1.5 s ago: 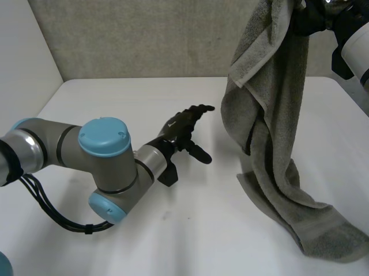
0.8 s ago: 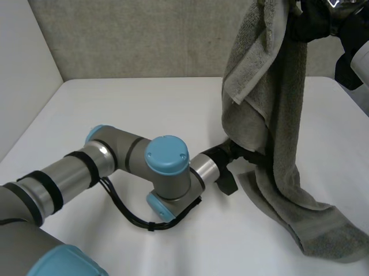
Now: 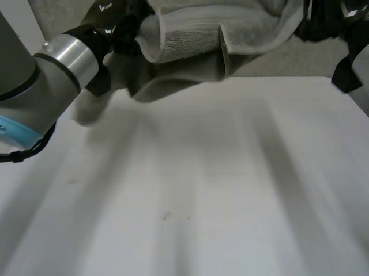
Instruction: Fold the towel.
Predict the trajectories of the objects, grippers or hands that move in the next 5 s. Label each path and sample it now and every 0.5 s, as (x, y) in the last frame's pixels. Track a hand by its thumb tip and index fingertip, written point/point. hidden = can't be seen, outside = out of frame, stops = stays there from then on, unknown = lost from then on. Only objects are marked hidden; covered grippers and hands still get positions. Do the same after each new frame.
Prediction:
grey towel: (191, 46) (189, 113) (187, 180) (187, 180) (187, 180) (209, 158) (215, 158) (210, 156) (199, 147) (191, 135) (183, 122)
left robot hand: (138, 51)/(152, 28) (148, 105)/(167, 65) (157, 159)/(181, 102) (118, 177)/(140, 131) (110, 179)/(130, 133) (124, 171)/(146, 126) (152, 169)/(175, 131) (153, 145)/(162, 129) (118, 121)/(127, 110) (114, 124)/(121, 113) (110, 127)/(115, 117)
right robot hand: (298, 32)/(295, 13) (292, 74)/(281, 41) (287, 117)/(268, 68) (200, 180)/(189, 162) (209, 167)/(198, 152) (240, 82)/(229, 66) (242, 72)/(231, 55) (259, 73)/(248, 57) (265, 83)/(256, 68) (256, 100)/(247, 84) (247, 116)/(238, 100)

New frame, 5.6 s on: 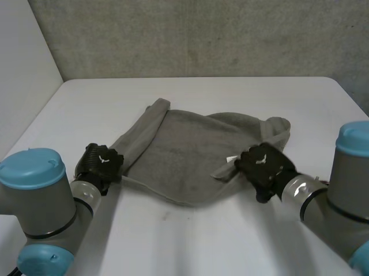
grey towel: (195, 154) (195, 156) (195, 156) (195, 156) (195, 156) (195, 157) (196, 158) (196, 158) (201, 153) (199, 152) (200, 124)
left robot hand: (118, 180)/(122, 168) (118, 180)/(122, 168) (119, 181)/(123, 170) (120, 181)/(123, 170) (120, 181)/(123, 170) (120, 182)/(124, 170) (121, 182)/(125, 171) (122, 182)/(125, 171) (120, 181)/(123, 169) (97, 143)/(104, 129) (103, 139)/(110, 126)
right robot hand: (260, 199)/(238, 166) (253, 170)/(225, 149) (249, 179)/(218, 157) (226, 174)/(197, 154) (227, 178)/(199, 160) (230, 177)/(204, 160) (235, 173)/(211, 157) (235, 172)/(214, 158) (283, 159)/(270, 145) (327, 120)/(316, 105) (322, 129)/(311, 114)

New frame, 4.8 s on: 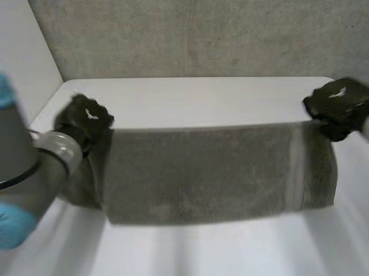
grey towel: (199, 171) (202, 52) (187, 115) (177, 147) (177, 155) stops
left robot hand: (103, 139)/(110, 126) outside outside (108, 179)/(114, 170) (83, 211)/(104, 178) (81, 212)/(102, 180) (81, 206)/(99, 179) (82, 199)/(97, 178) (78, 194)/(92, 175) (87, 180)/(104, 156) (76, 206)/(93, 181)
right robot hand: (322, 129)/(311, 114) outside outside (300, 175)/(289, 158) (302, 177)/(291, 159) (300, 180)/(288, 162) (299, 181)/(287, 163) (298, 181)/(287, 164) (299, 180)/(288, 162) (298, 183)/(286, 166) (297, 184)/(285, 166)

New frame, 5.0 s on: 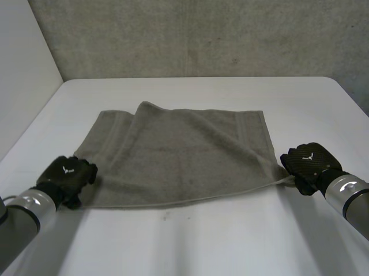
grey towel: (176, 158) (176, 158) (179, 162) (184, 169) (191, 177) (196, 183) (196, 183) (195, 182) (188, 163) (190, 156) (190, 156)
left robot hand: (76, 206)/(93, 181) (76, 209)/(92, 184) (72, 207)/(85, 187) (66, 202)/(74, 189) (81, 183)/(92, 168) (91, 169)/(104, 151) (92, 170)/(104, 152) (91, 171)/(104, 154) (93, 141)/(102, 129) (104, 144)/(125, 107) (94, 162)/(120, 115)
right robot hand: (297, 184)/(285, 166) (297, 185)/(285, 167) (305, 194)/(291, 177) (320, 210)/(303, 194) (308, 193)/(293, 174) (288, 198)/(271, 163) (282, 261)/(261, 216) (287, 233)/(277, 217) (280, 145)/(272, 131) (271, 137)/(256, 98) (289, 184)/(277, 155)

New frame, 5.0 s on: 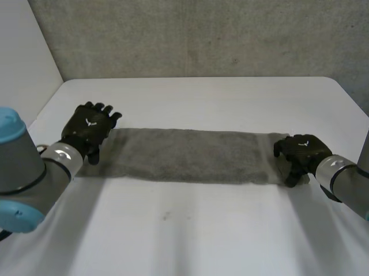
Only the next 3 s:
grey towel: (190, 156) (205, 158) (232, 166) (211, 166) (201, 168) (198, 169) (195, 171)
left robot hand: (94, 162)/(120, 115) (94, 175)/(119, 130) (92, 174)/(118, 126) (99, 171)/(125, 121) (106, 168)/(132, 116) (112, 165)/(138, 112) (118, 162)/(145, 107)
right robot hand: (289, 184)/(277, 155) (316, 172)/(310, 158) (296, 122)/(286, 101) (232, 158)/(205, 121) (206, 170)/(175, 124) (206, 165)/(179, 116) (205, 160)/(183, 108)

